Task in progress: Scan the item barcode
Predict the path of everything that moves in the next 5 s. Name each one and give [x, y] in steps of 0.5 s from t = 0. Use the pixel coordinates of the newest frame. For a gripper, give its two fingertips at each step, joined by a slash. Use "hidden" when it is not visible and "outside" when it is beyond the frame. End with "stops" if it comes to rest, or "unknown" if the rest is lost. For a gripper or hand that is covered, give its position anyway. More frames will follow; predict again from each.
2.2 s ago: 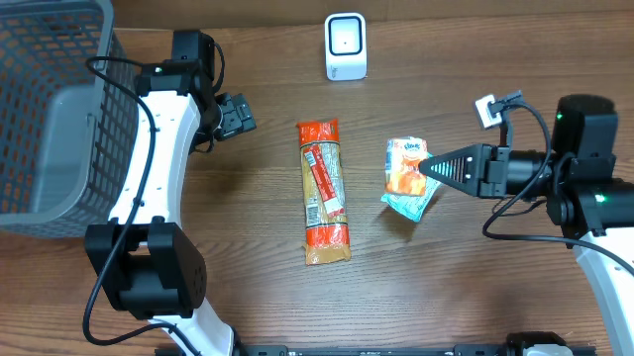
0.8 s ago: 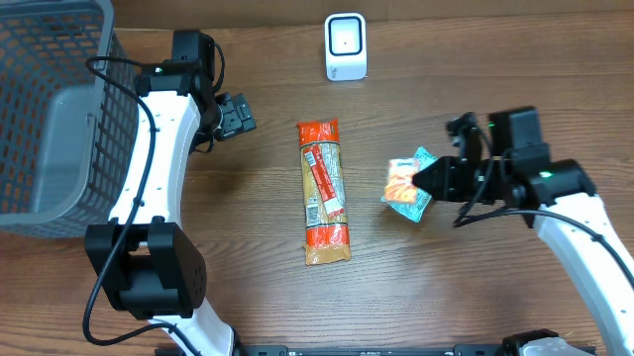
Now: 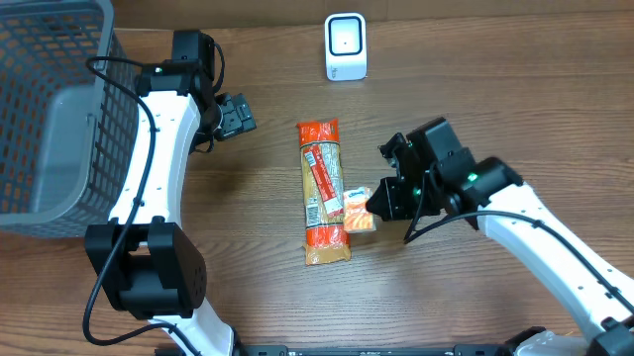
orange tissue pack: [360, 210] [377, 145] [415, 163] [485, 164] [489, 183] [480, 192] [471, 202] [470, 204] [470, 204] [470, 204] hidden
teal wipes packet: hidden [417, 184] [417, 184] [417, 184] [417, 184] [417, 184] [417, 184] [415, 184] [405, 186] [381, 194] [375, 202]
robot's right gripper: [369, 208]/[369, 208] [389, 144]/[389, 144] [428, 160]/[428, 160] [500, 162]/[500, 162] [494, 180]/[494, 180] [475, 199]/[486, 205] [457, 179]/[466, 185] [432, 185]/[443, 191] [427, 186]/[427, 187] [397, 188]/[397, 188] [375, 202]/[376, 202]

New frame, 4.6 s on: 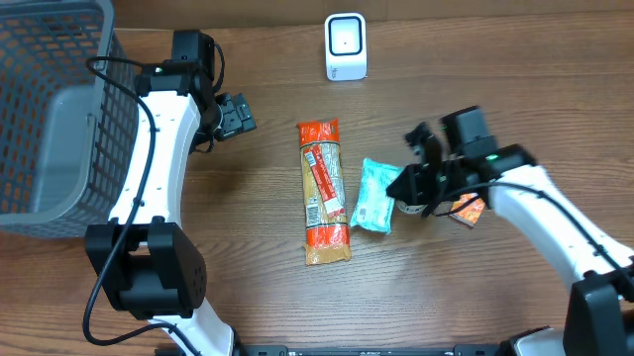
teal wipes packet: [376, 196] [374, 203] [372, 209] stops
robot's right gripper: [390, 193]/[390, 193] [376, 202]/[376, 202] [366, 202]/[384, 193] [378, 170]/[408, 165] [386, 174]/[437, 178] [395, 180]/[441, 188] [400, 184]/[440, 191] [403, 190]/[437, 196] [400, 195]/[441, 191] [395, 191]/[440, 188] [396, 190]/[439, 187]

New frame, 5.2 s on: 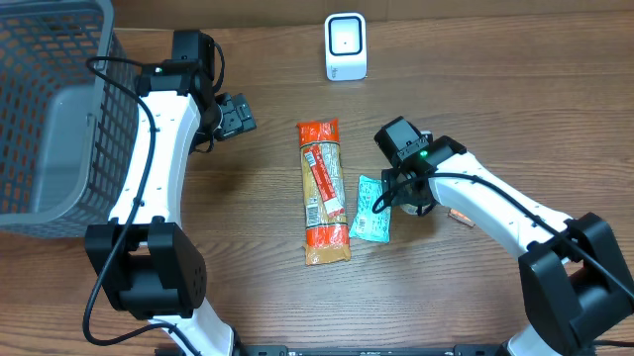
green-lidded jar: [415, 196] [415, 196] [415, 193] [415, 192] [415, 192] hidden hidden hidden hidden [339, 8] [337, 5]
robot's right gripper: [397, 193]/[437, 190] [399, 197]/[437, 194] [400, 193]/[434, 188] [397, 195]/[436, 192] [401, 194]/[432, 192] [388, 167]/[420, 162] [387, 106]/[423, 103] [353, 70]/[384, 65] [332, 31]/[361, 27] [328, 4]/[357, 1] [328, 4]/outside

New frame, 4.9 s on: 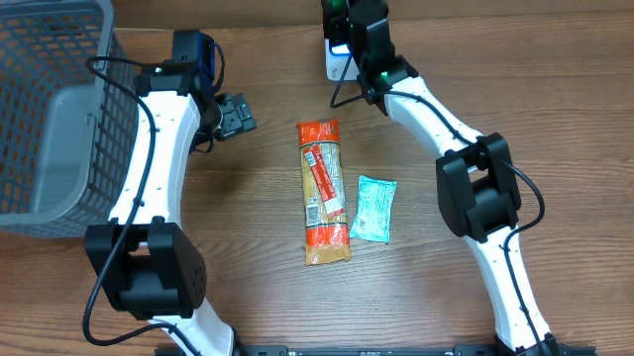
green-lidded jar: [337, 5] [335, 7] [336, 11] [346, 9] hidden hidden [471, 108] [497, 133] [520, 157] stops
robot's right gripper: outside [330, 9]/outside [330, 18]/[357, 7] [343, 12]/[371, 1] [344, 9]/[372, 0] [371, 12]/[403, 2] [475, 110]/[508, 113] [502, 148]/[536, 158] [504, 131]/[552, 148] [548, 141]/[553, 143] [507, 203]/[507, 203]

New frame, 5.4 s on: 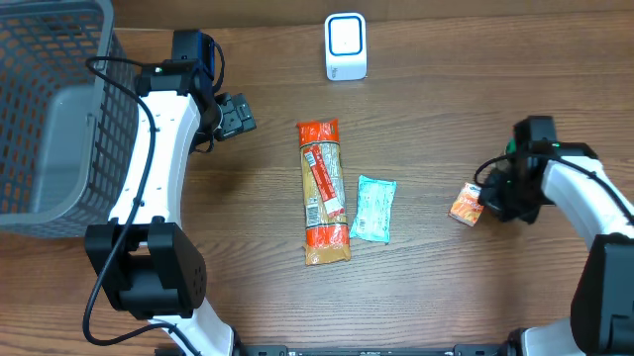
orange tissue pack: [470, 204] [470, 204] [469, 204] [463, 204] [450, 201] [438, 200] stops
robot's right gripper: [491, 210]/[491, 210] [438, 195]/[445, 197] [451, 202]/[481, 211] [453, 198]/[487, 209] [431, 196]/[463, 206] [419, 193]/[455, 205] [434, 197]/[452, 202] [446, 199]/[465, 206] [447, 203]/[455, 206] stops

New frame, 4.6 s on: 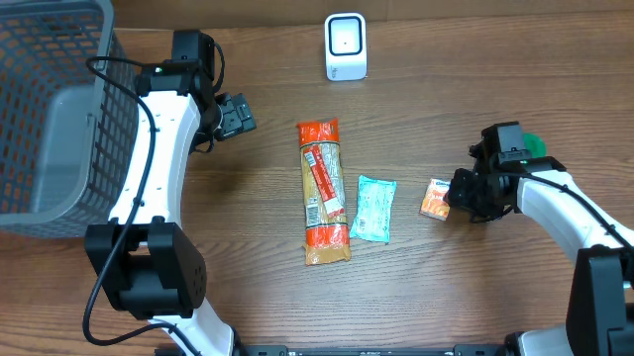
orange tissue pack: [437, 199] [437, 199] [437, 200] [438, 201] [438, 202] [440, 200] [440, 202] [435, 195] [430, 177] [441, 178] [445, 174]
robot's right gripper: [447, 199]/[456, 202] [448, 199]/[457, 202] [447, 194]/[454, 197] [446, 201]/[453, 203] [449, 201]/[455, 203] [451, 201]/[456, 202] [451, 200]/[454, 201] [445, 188]/[445, 188] [441, 178]/[441, 178] [456, 178]/[456, 178] [459, 178]/[458, 178]

